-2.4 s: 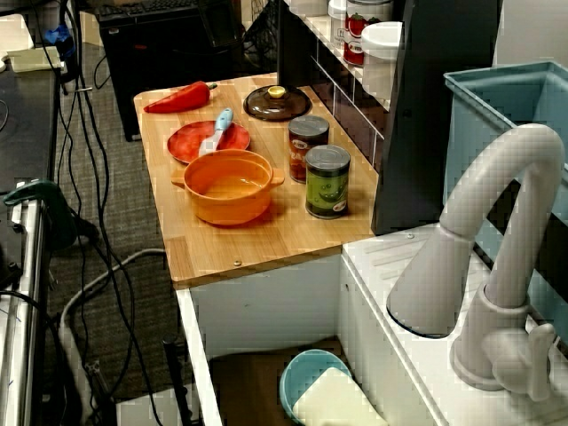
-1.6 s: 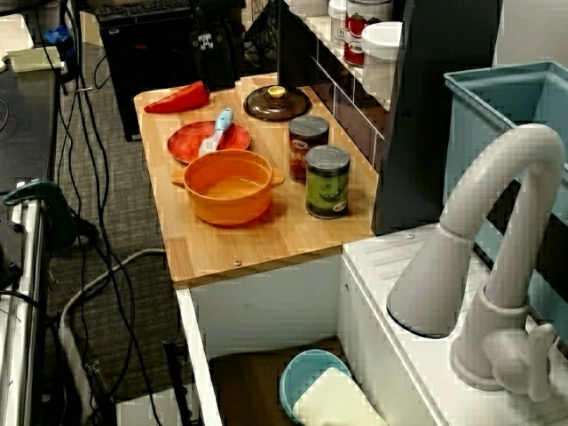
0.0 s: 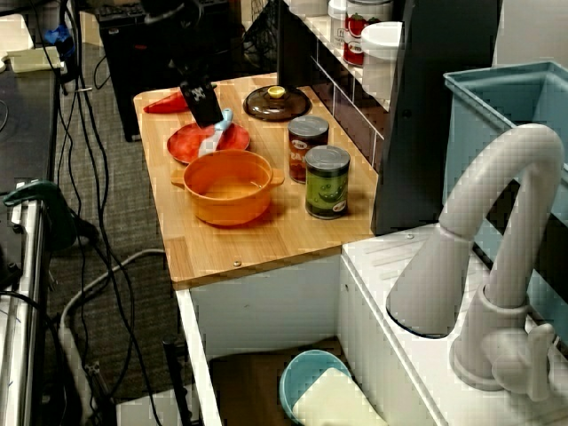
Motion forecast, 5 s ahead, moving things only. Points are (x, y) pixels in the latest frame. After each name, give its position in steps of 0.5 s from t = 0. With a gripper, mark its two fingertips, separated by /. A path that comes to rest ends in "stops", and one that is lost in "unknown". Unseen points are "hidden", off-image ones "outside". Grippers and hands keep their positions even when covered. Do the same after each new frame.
orange pot: (228, 186) (228, 186) (228, 186) (228, 186) (228, 186) (228, 187) (225, 174) (217, 141) (209, 108) (209, 81) (244, 76)
black robot gripper: (211, 125)/(203, 110) (217, 135)/(207, 119) (222, 145)/(211, 129) (229, 159)/(216, 141) (233, 171)/(219, 152) (232, 177)/(218, 158) (226, 166)/(215, 151) (215, 133)/(207, 122) (205, 99)/(200, 92) (202, 73)/(200, 68) (232, 72)/(228, 68)

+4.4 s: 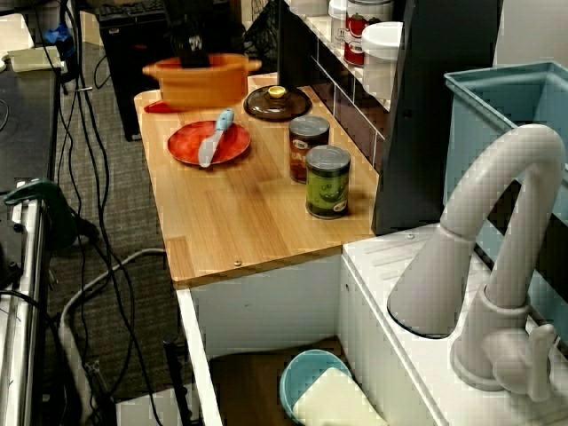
orange pot: (202, 82) (237, 77) (260, 75) (265, 78) (271, 81) (270, 78) (271, 70) (268, 80) (277, 91) (283, 96) (289, 100)
black robot gripper: (196, 73)/(194, 68) (226, 72)/(222, 68) (246, 73)/(241, 70) (251, 77)/(245, 73) (257, 81)/(249, 77) (255, 79)/(249, 76) (255, 72)/(248, 69) (254, 84)/(247, 80) (261, 96)/(254, 91) (267, 99)/(259, 95) (272, 103)/(265, 99)

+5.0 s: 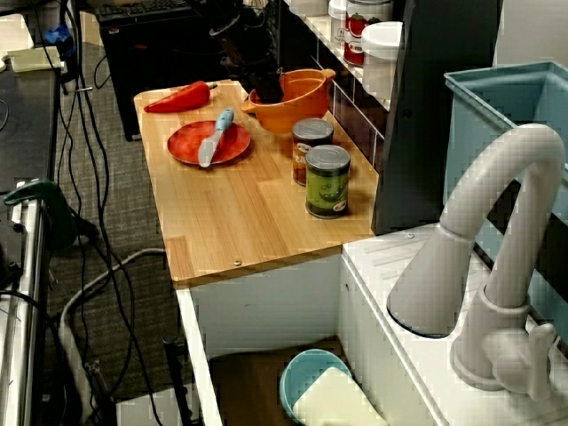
orange pot: (289, 100) (288, 118) (287, 129) stops
black robot gripper: (272, 103)/(265, 99) (275, 109)/(256, 107) (276, 107)/(248, 110) (266, 106)/(241, 109) (240, 89)/(217, 93) (237, 95)/(210, 100) (232, 100)/(203, 105) (226, 104)/(196, 106) (220, 108)/(189, 108) (221, 118)/(191, 115) (222, 122)/(193, 118)

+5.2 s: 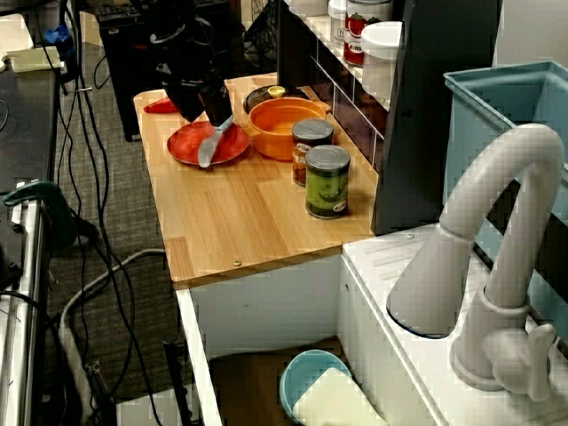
toy knife with blue handle: (215, 138) (215, 138) (215, 138) (215, 139) (219, 140) (220, 136) (214, 116) (215, 108) (217, 124) (214, 164) (221, 169)
black robot gripper: (222, 124)/(193, 120) (223, 128)/(194, 122) (226, 138)/(197, 133) (227, 149)/(201, 144) (225, 150)/(208, 145) (222, 147)/(213, 141) (216, 125)/(208, 120) (217, 118)/(208, 112) (216, 136)/(208, 129) (211, 177)/(203, 169) (217, 183)/(209, 175)

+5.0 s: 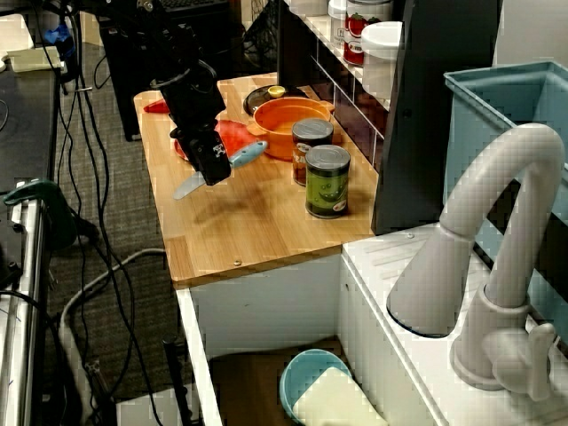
toy knife with blue handle: (221, 169) (223, 175) (220, 186) (217, 192) stops
black robot gripper: (217, 183)/(209, 175) (220, 189)/(212, 181) (220, 193)/(205, 183) (227, 180)/(207, 170) (238, 160)/(218, 153) (262, 150)/(242, 142) (271, 153)/(252, 144) (271, 153)/(253, 144) (272, 158)/(256, 146) (280, 169)/(264, 155) (279, 189)/(264, 173)

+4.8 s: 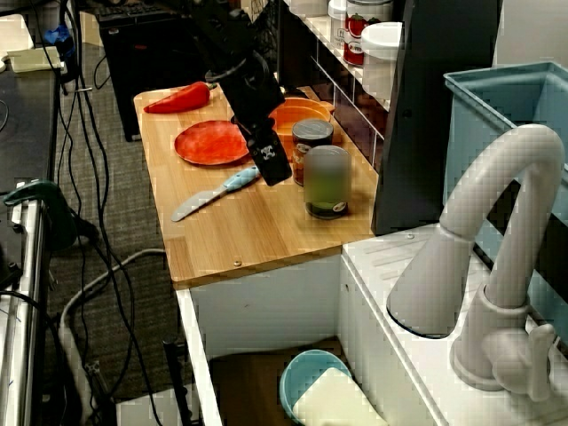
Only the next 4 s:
green-labelled can: (328, 182) (328, 182) (328, 182) (328, 182) (331, 182) (336, 182) (339, 181) (343, 181) (350, 180)
black robot gripper: (280, 182)/(264, 166) (280, 197)/(267, 179) (292, 194)/(278, 177) (304, 194)/(290, 177) (318, 195)/(302, 178) (326, 197)/(309, 179) (328, 199)/(311, 181) (327, 200)/(311, 182) (323, 197)/(308, 181)

